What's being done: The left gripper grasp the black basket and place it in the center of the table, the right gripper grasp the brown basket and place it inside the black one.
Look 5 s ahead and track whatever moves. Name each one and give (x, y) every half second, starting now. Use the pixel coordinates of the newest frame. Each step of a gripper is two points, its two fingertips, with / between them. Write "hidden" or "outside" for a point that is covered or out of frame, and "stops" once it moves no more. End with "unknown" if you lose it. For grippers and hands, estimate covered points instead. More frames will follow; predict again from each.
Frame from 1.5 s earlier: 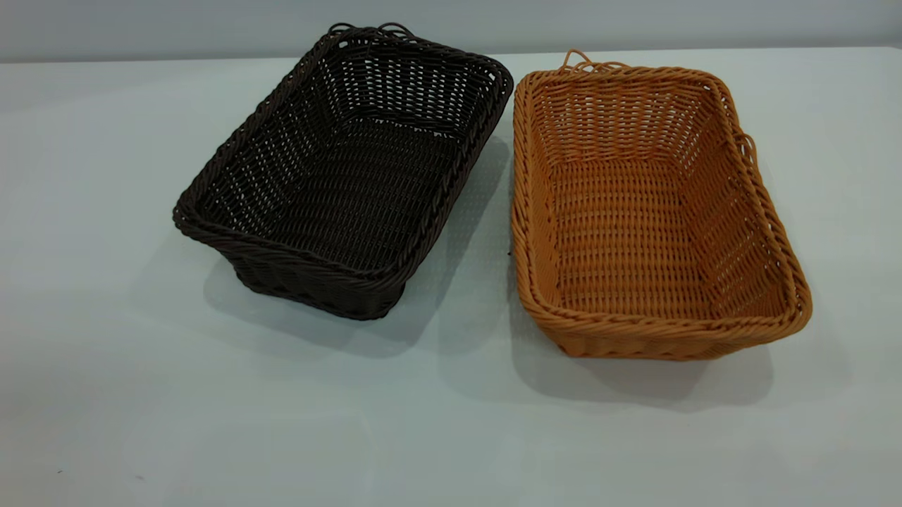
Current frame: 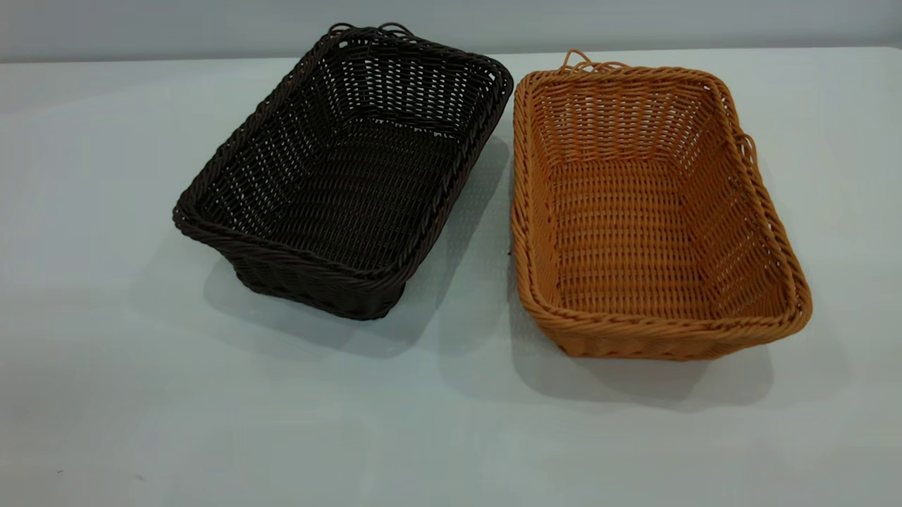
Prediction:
black wicker basket: (347, 172) (347, 172) (347, 172) (347, 172) (347, 172) (342, 159) (301, 83) (291, 70) (286, 80) (252, 101) (399, 200)
brown wicker basket: (651, 211) (651, 211) (651, 211) (651, 211) (651, 211) (651, 211) (651, 211) (651, 211) (630, 190) (724, 81) (748, 10)
robot's left gripper: outside outside outside outside (275, 41)/(325, 55) (316, 101)/(327, 104) outside outside outside outside (490, 74)/(491, 82)
robot's right gripper: outside outside outside outside outside (881, 145)/outside (631, 236)/(690, 316) (588, 282)/(630, 351) (643, 305)/(667, 337) (824, 141)/(828, 147) (846, 6)/(849, 12)

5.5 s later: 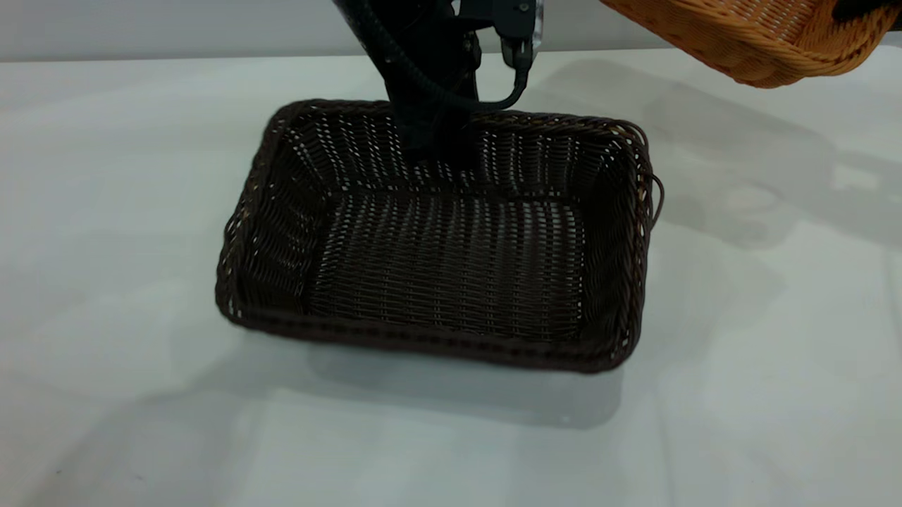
black wicker basket: (438, 234) (437, 235) (435, 236) (436, 231) (454, 218) stops
brown wicker basket: (741, 7) (619, 73) (496, 139) (429, 171) (455, 180) stops
robot's left gripper: (529, 84)/(530, 120) outside/(420, 2) outside outside outside outside outside outside outside outside outside
robot's right gripper: (845, 9)/(848, 15) (818, 48)/(821, 55) (648, 141)/(655, 146) (606, 187)/(613, 191) (635, 194)/(677, 207) outside outside outside outside outside outside

